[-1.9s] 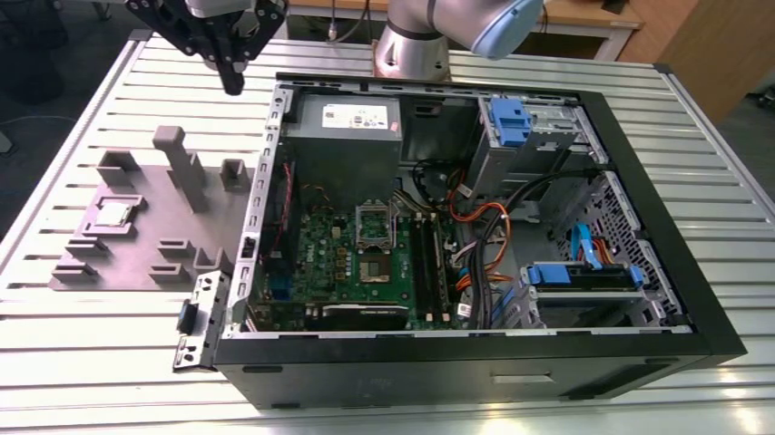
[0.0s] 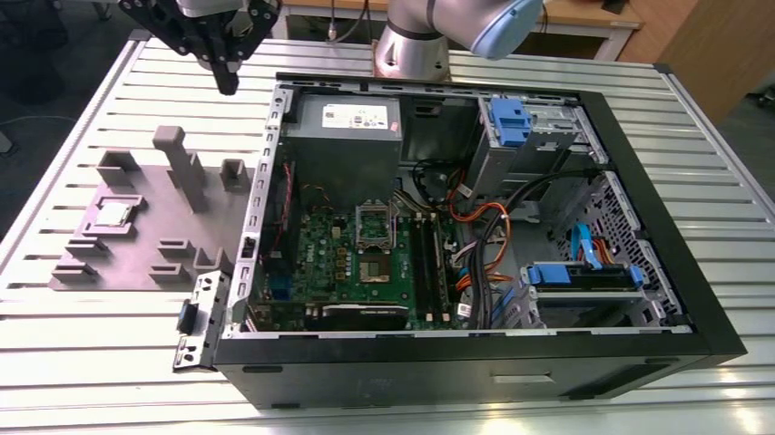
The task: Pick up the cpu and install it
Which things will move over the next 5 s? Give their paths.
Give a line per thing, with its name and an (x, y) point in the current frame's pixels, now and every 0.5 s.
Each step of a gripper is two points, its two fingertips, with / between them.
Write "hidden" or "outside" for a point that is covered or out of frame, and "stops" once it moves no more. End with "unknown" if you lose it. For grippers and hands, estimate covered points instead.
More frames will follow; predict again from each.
gripper: (234, 95)/(233, 95) (232, 95)/(232, 95) (231, 95)/(230, 95) (230, 95)/(229, 95) (229, 95)/(228, 95) (227, 95)/(227, 95) (226, 95)/(226, 95) (225, 95)/(224, 95) (223, 95)/(223, 95) stops

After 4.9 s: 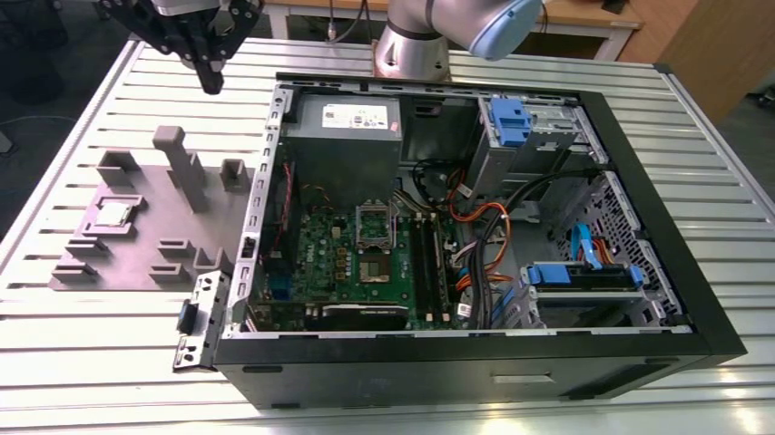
gripper: (219, 95)/(218, 95) (217, 95)/(216, 95) (215, 95)/(215, 95) (214, 95)/(214, 95) (213, 95)/(212, 95) (211, 95)/(210, 95) (209, 95)/(208, 95) (206, 95)/(206, 95) stops

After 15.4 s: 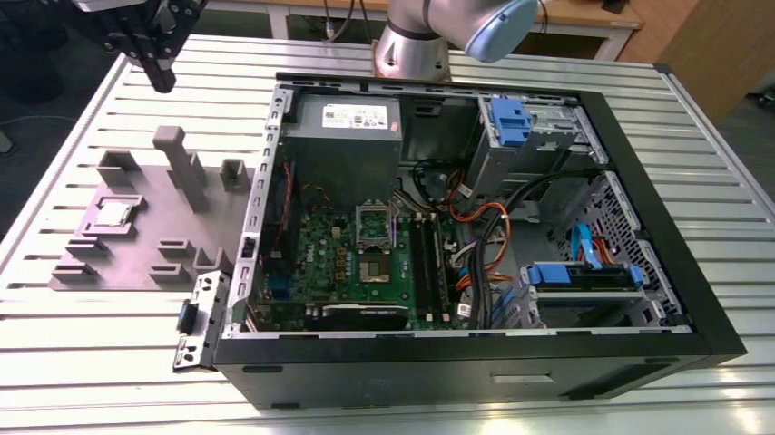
gripper: (170, 94)/(170, 94) (169, 94)/(168, 94) (167, 94)/(166, 94) (165, 94)/(165, 94) (163, 94)/(162, 94) (161, 94)/(161, 94) (159, 94)/(159, 94) (157, 94)/(157, 94) stops

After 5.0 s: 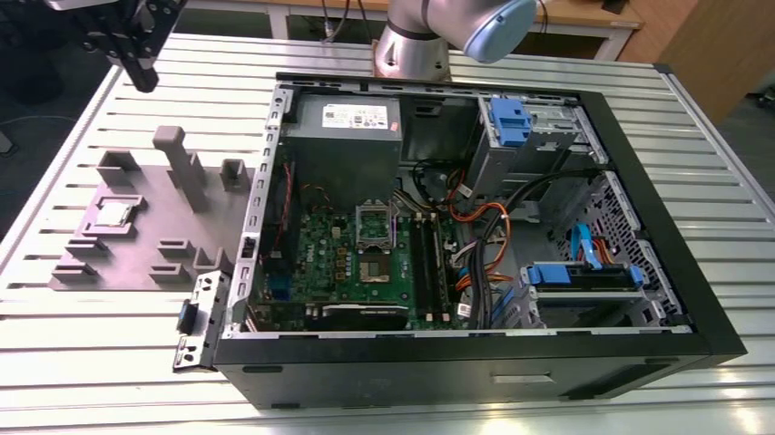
gripper: (153, 94)/(152, 94) (151, 94)/(151, 94) (150, 94)/(149, 94) (149, 94)/(148, 94) (147, 94)/(146, 94) (144, 94)/(144, 94) (142, 94)/(141, 94) (139, 94)/(139, 94) (136, 94)/(136, 94) stops

